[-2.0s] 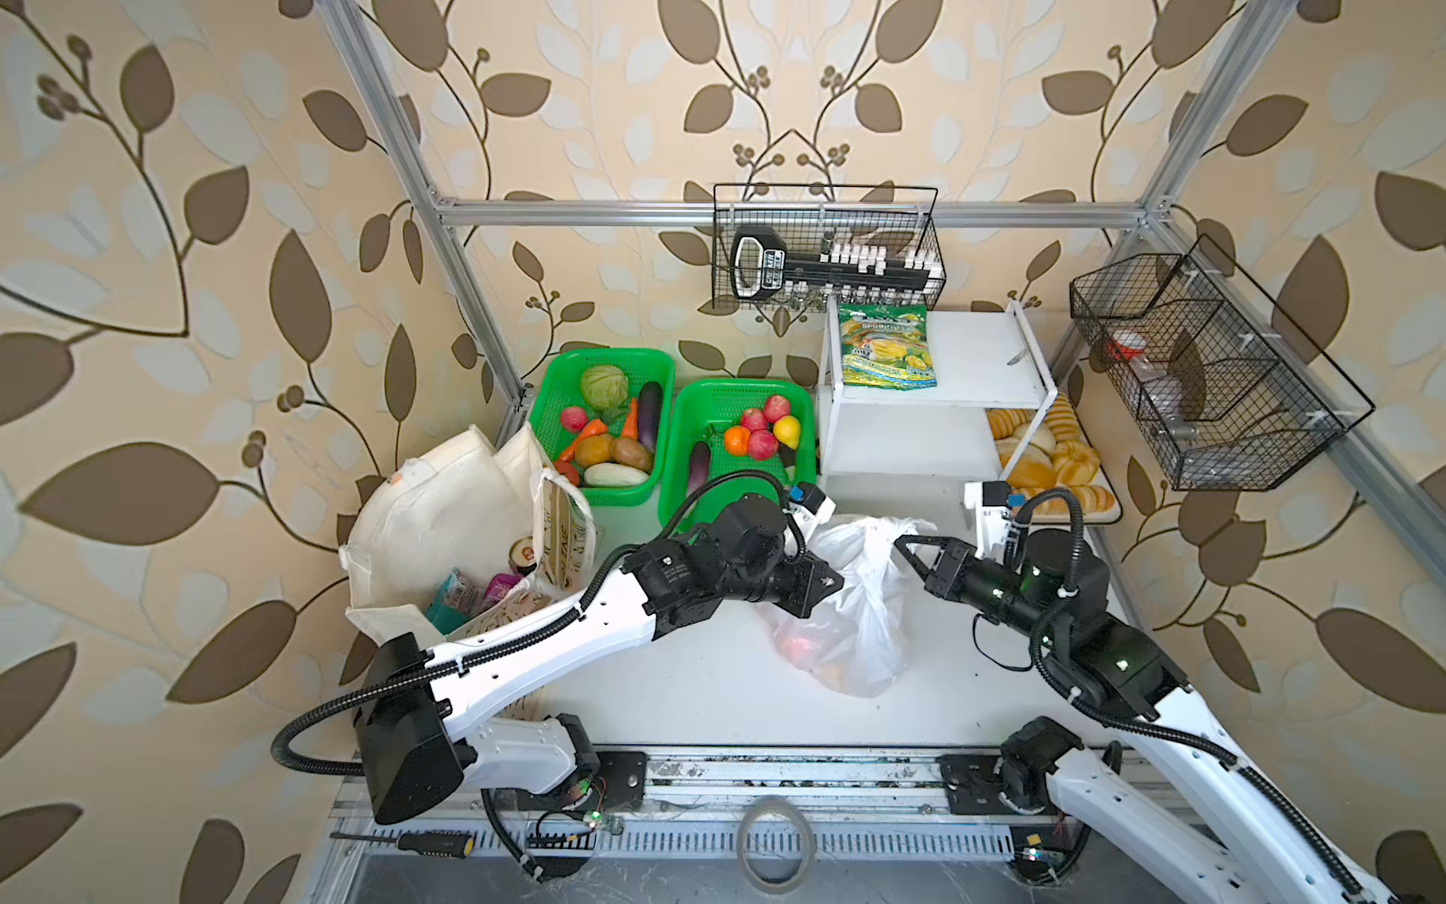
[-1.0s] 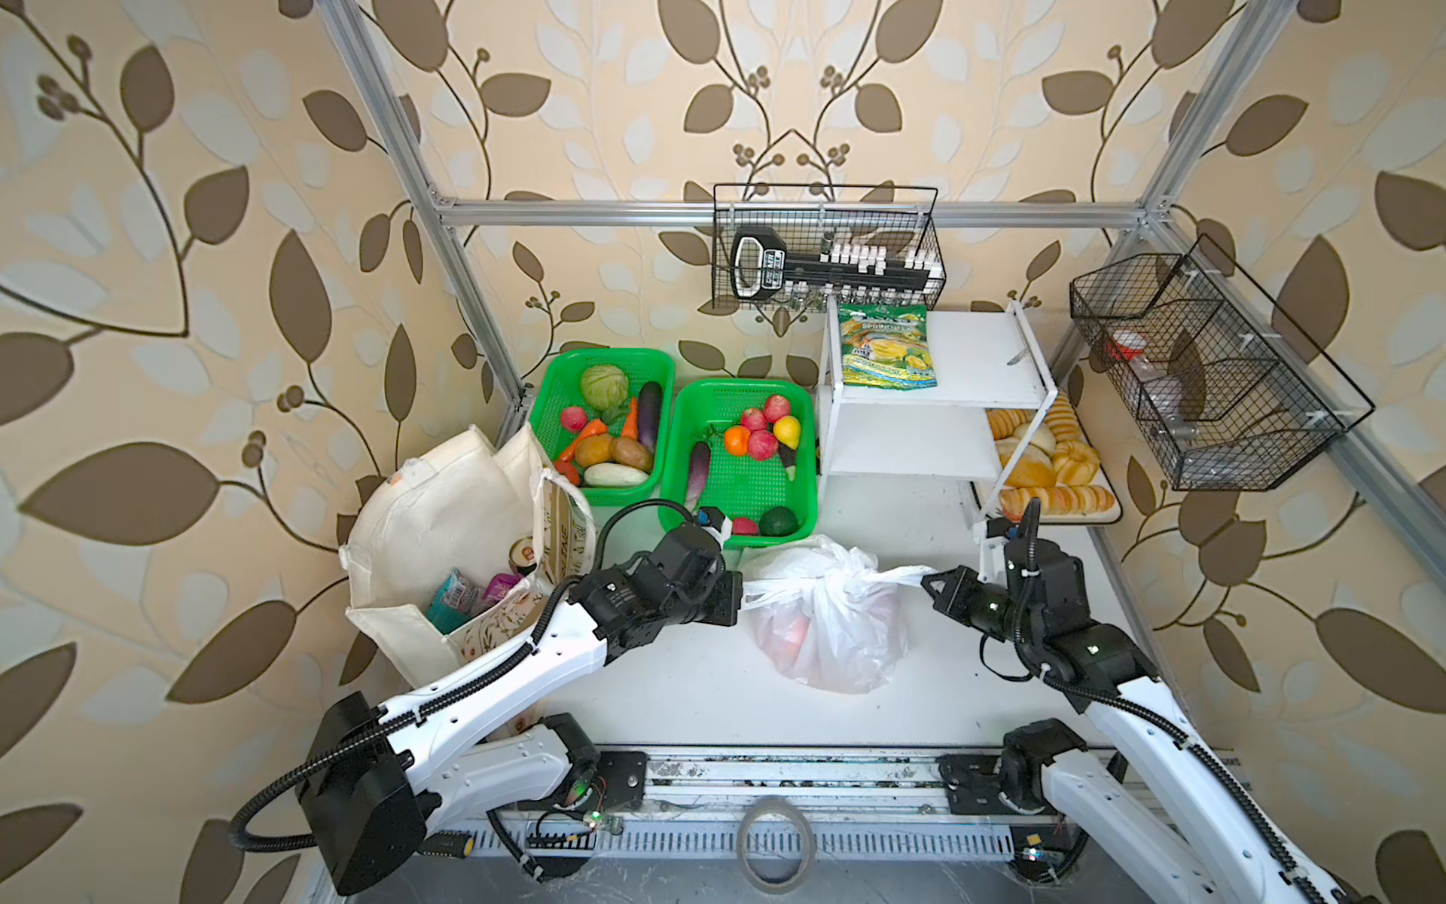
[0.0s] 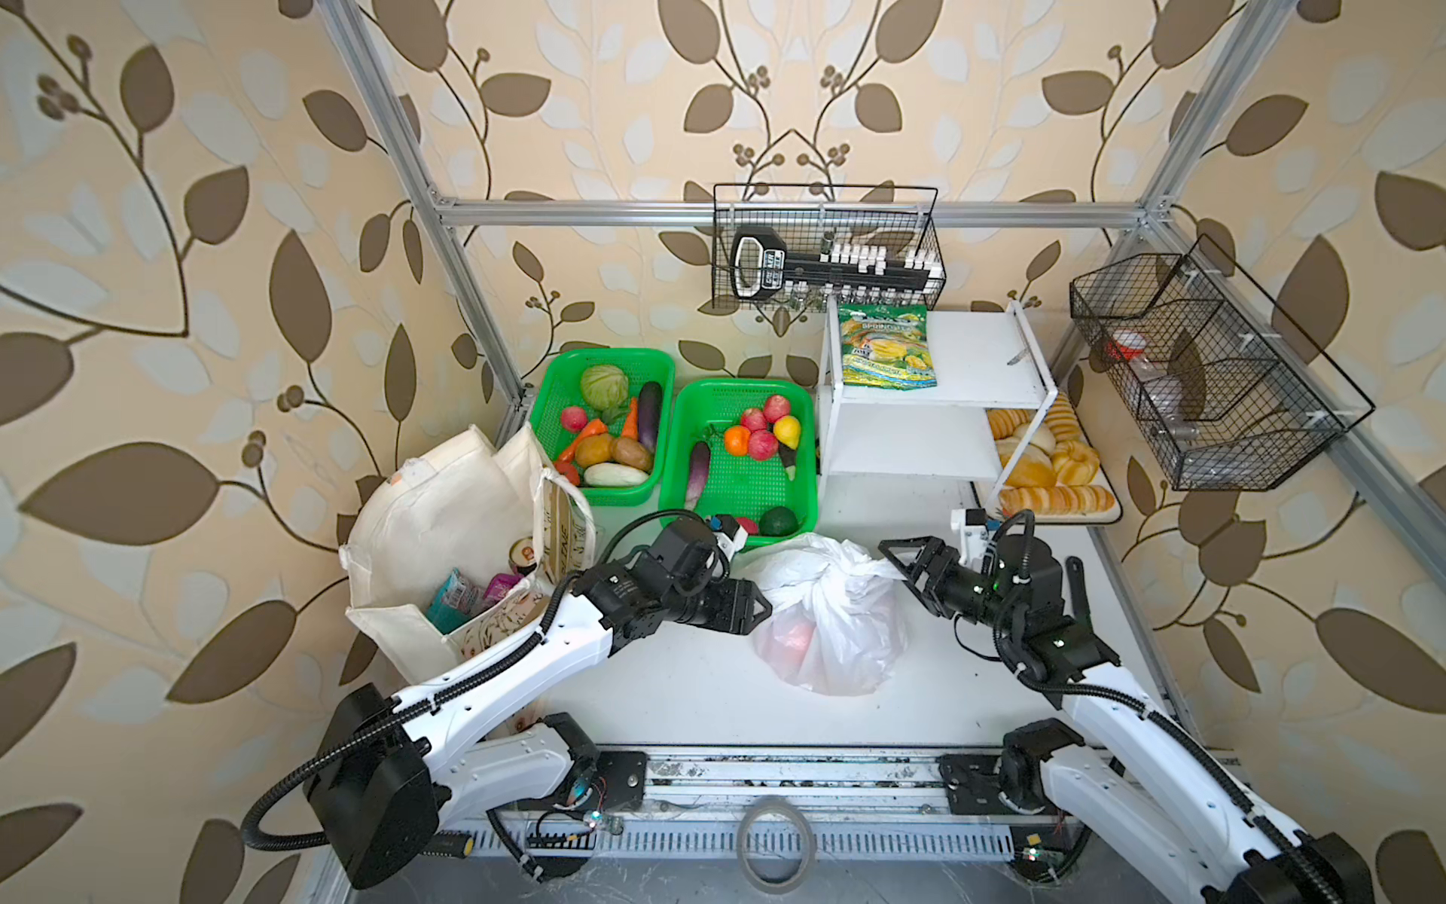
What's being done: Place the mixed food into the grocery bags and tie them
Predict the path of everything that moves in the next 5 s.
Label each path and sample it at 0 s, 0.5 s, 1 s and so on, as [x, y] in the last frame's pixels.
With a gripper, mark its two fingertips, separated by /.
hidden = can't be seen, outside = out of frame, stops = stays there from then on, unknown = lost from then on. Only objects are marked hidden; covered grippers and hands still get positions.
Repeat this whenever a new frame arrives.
white plastic bag of food: [829, 615] [828, 615] [827, 614] [828, 606] [825, 604] [817, 614] [814, 621] [813, 623] [814, 623] [795, 572] [664, 432]
robot's left gripper: [739, 605]/[770, 610] [747, 613]/[773, 619] [751, 605]/[752, 606] [729, 601]/[731, 601] [713, 608]/[715, 607] [706, 599]/[707, 598] [684, 562]/[728, 565] [795, 562]/[832, 617] [809, 581]/[829, 625] [812, 574]/[813, 577] [636, 425]/[639, 425]
robot's right gripper: [882, 546]/[895, 569] [886, 549]/[889, 556] [899, 549]/[899, 550] [913, 558]/[913, 559] [926, 573]/[927, 574] [931, 548]/[932, 549] [970, 525]/[1001, 554] [966, 527]/[996, 556] [959, 534]/[987, 563] stops

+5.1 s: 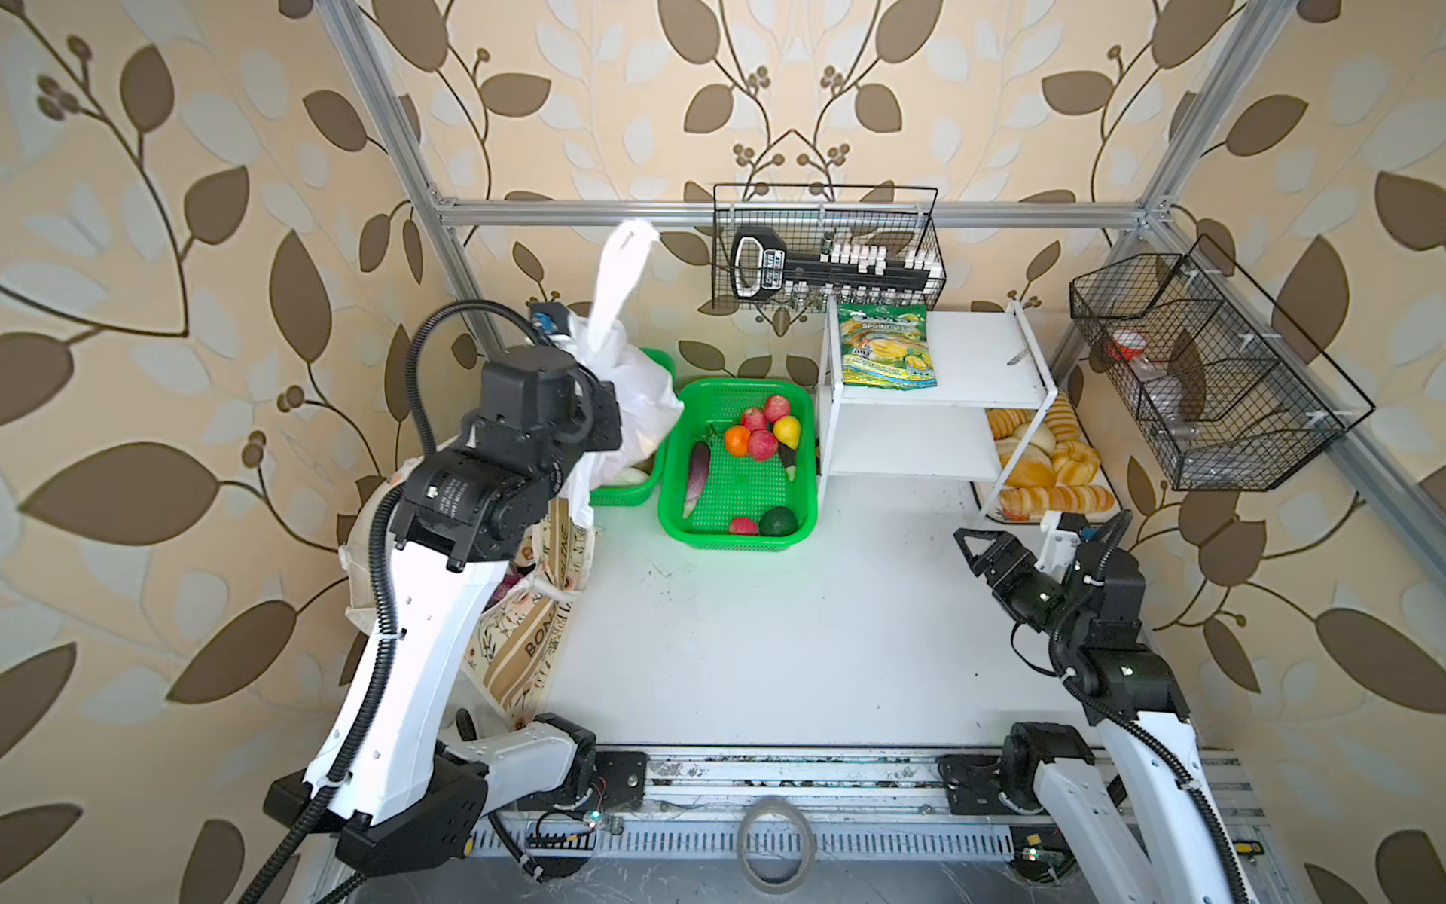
white plastic bag of food: [615, 400] [418, 447] [458, 509] [479, 533] [485, 535] [487, 540] [485, 547] [482, 553] stops
robot's left gripper: [591, 391]/[594, 391] [433, 428]/[436, 427] [479, 510]/[481, 508] [505, 538]/[518, 531] [447, 493]/[506, 458] [490, 547]/[515, 533] [433, 484]/[478, 456] [481, 512]/[507, 498] [461, 515]/[510, 489] [697, 497]/[750, 507] [619, 527]/[676, 527]
robot's right gripper: [958, 534]/[982, 563] [956, 533]/[979, 563] [951, 532]/[973, 563] [949, 535]/[972, 564] [951, 535]/[974, 565] [952, 538]/[975, 567] [956, 536]/[982, 565] [958, 533]/[983, 559] [958, 533]/[984, 559] [994, 520]/[1035, 542] [998, 541]/[1050, 558]

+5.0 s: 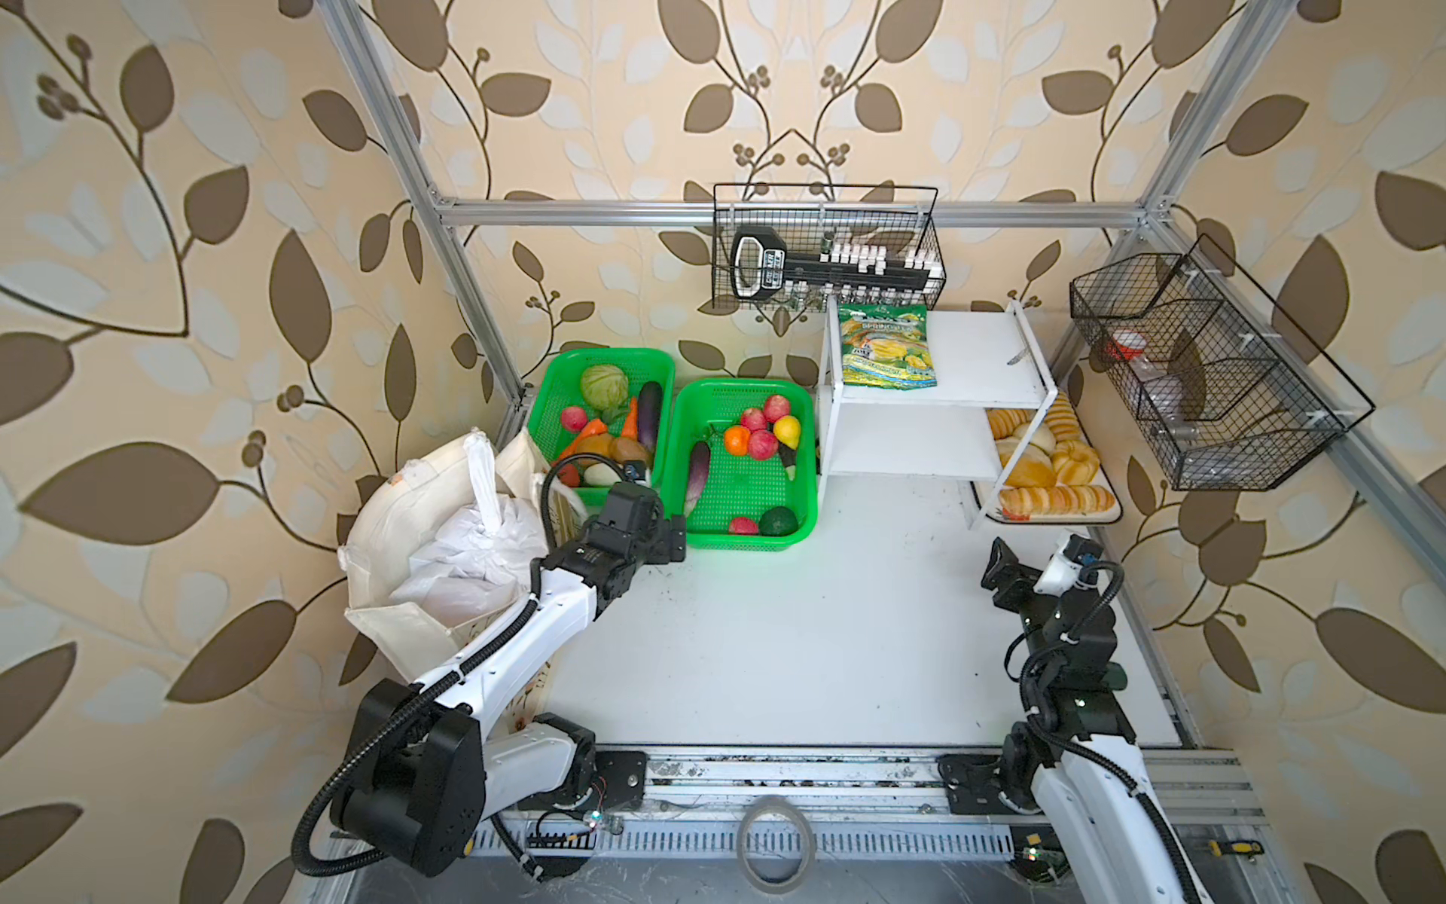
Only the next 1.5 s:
white plastic bag of food: [472, 556] [462, 553] [452, 551] [443, 547]
robot's left gripper: [619, 527]/[676, 527] [582, 515]/[639, 511] [583, 515]/[638, 513] [575, 522]/[630, 519]
robot's right gripper: [998, 541]/[1050, 558] [980, 526]/[1036, 531] [963, 529]/[1014, 532] [950, 521]/[1006, 526]

